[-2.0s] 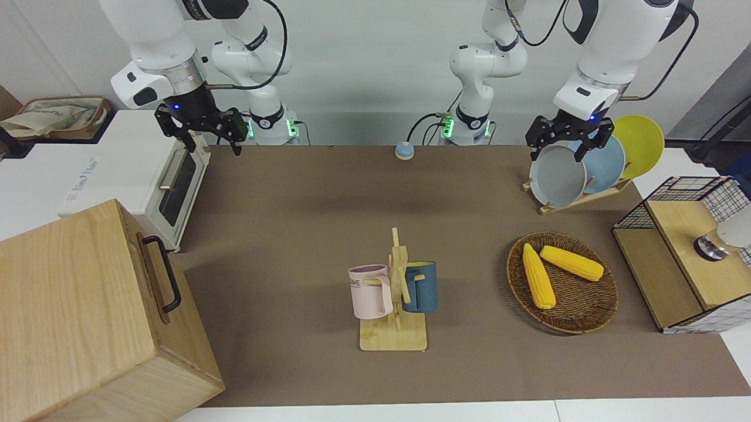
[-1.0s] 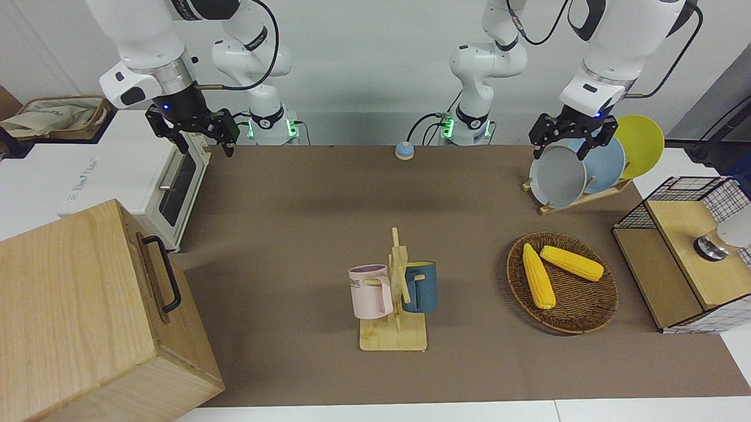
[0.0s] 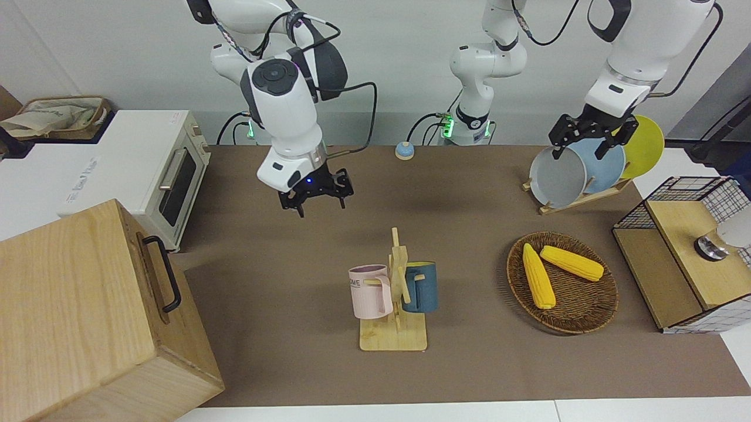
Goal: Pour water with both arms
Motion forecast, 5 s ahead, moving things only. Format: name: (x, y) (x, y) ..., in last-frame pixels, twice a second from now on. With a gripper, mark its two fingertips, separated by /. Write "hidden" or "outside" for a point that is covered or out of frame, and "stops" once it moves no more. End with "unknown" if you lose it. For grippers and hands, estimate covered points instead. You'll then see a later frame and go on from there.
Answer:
pink mug: (371, 292) (371, 292) (371, 292) (371, 292) (371, 292) (370, 291) (367, 292) (349, 288) (324, 280) (306, 257) (324, 219)
white bottle with metal cap: (729, 234) (729, 234) (729, 234) (729, 234) (729, 234) (729, 234) (729, 234) (729, 234) (731, 235) (736, 232) (730, 209)
left gripper: (302, 217)/(344, 207) (322, 254)/(363, 241) (327, 278)/(362, 264) (336, 285)/(356, 273) (344, 285)/(352, 278) (345, 286)/(350, 280) (342, 287)/(346, 281) (324, 282)/(329, 277) (301, 274)/(306, 268) (285, 250)/(291, 246) (305, 212)/(312, 207)
right gripper: (556, 158)/(598, 158) (610, 153)/(655, 154) (661, 152)/(706, 157) (696, 164)/(731, 167) (712, 190)/(742, 183) (719, 208)/(748, 201) (720, 223)/(750, 218) (725, 230)/(750, 228) (732, 234)/(750, 232) (740, 229)/(750, 228) (735, 206)/(742, 205)

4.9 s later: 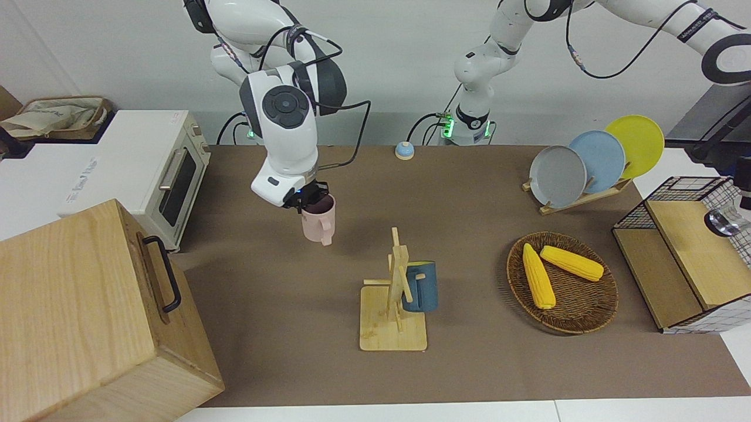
pink mug: (318, 219) (361, 216) (404, 213) (445, 210) (449, 215) stops
white bottle with metal cap: (738, 211) (680, 193) (621, 176) (567, 159) (566, 158) (544, 160) (511, 154) (484, 150) (469, 155) (461, 165) (457, 171)
left gripper: (299, 212)/(306, 207) (344, 208)/(351, 204) (388, 204)/(395, 201) (429, 201)/(437, 198) (429, 203)/(452, 204) (407, 189)/(441, 192) (328, 182)/(369, 186) (249, 172)/(293, 175) (214, 160)/(260, 161) (205, 153)/(251, 154) (202, 150)/(249, 151)
right gripper: (744, 207)/(750, 207) (678, 193)/(694, 192) (612, 179)/(638, 176) (550, 165)/(585, 162) (549, 165)/(585, 162) (528, 165)/(563, 163) (497, 156)/(529, 156) (471, 149)/(502, 150) (456, 154)/(487, 154) (446, 166)/(477, 164) (442, 170)/(473, 169)

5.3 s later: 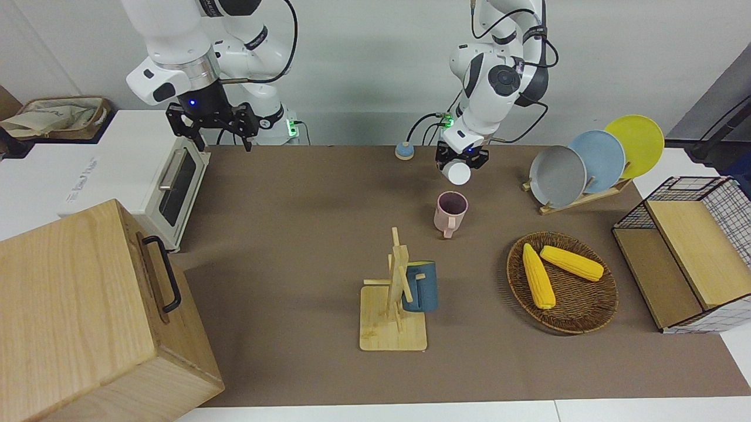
white bottle with metal cap: (456, 172) (457, 173) (458, 174) (459, 174) (459, 172) (459, 170) (461, 167) (462, 168) (467, 168) (503, 169) (574, 164)
right gripper: (441, 170)/(473, 170) (442, 170)/(473, 171) (442, 170)/(474, 172) (442, 169)/(474, 171) (442, 166)/(474, 170) (442, 165)/(474, 168) (445, 167)/(477, 167) (446, 169)/(479, 168) (452, 170)/(485, 168) (487, 172)/(520, 169) (557, 170)/(593, 167)

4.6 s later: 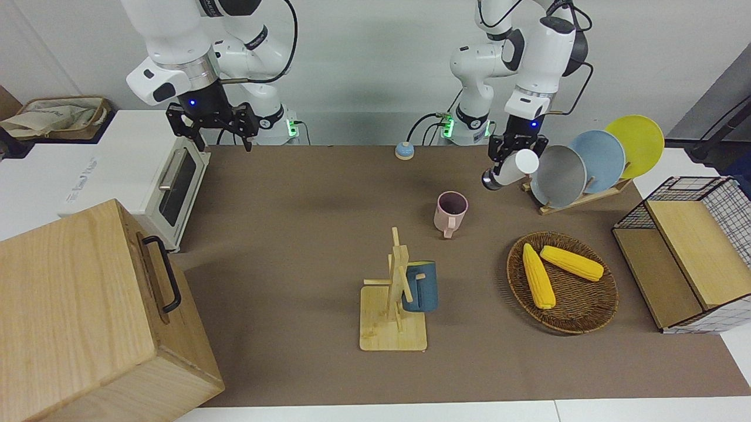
white bottle with metal cap: (512, 169) (590, 163) (658, 169) (722, 177) (727, 197) (727, 215) (725, 225) stops
right gripper: (496, 172)/(529, 170) (572, 169)/(608, 167) (644, 173)/(678, 171) (712, 179)/(744, 178) (722, 197)/(748, 195) (723, 213)/(749, 211) (721, 223)/(749, 220) (721, 223)/(750, 218) (721, 215)/(750, 209) (722, 207)/(750, 199) (710, 186)/(741, 184)

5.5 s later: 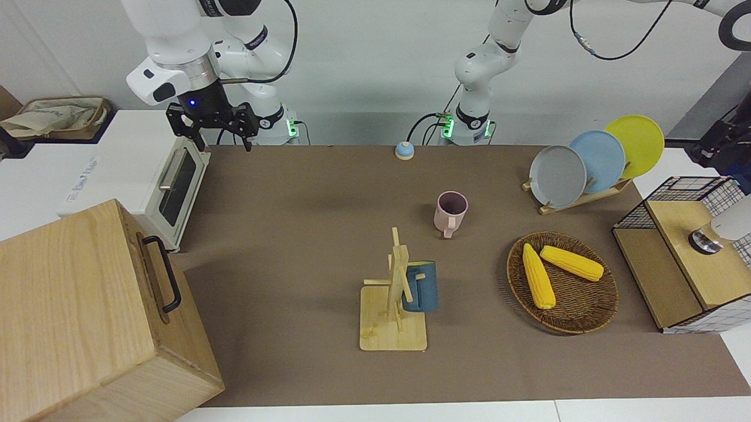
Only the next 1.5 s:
right gripper: (695, 161)/(728, 166) (643, 159)/(682, 164) (593, 160)/(635, 164) (560, 163)/(603, 166)

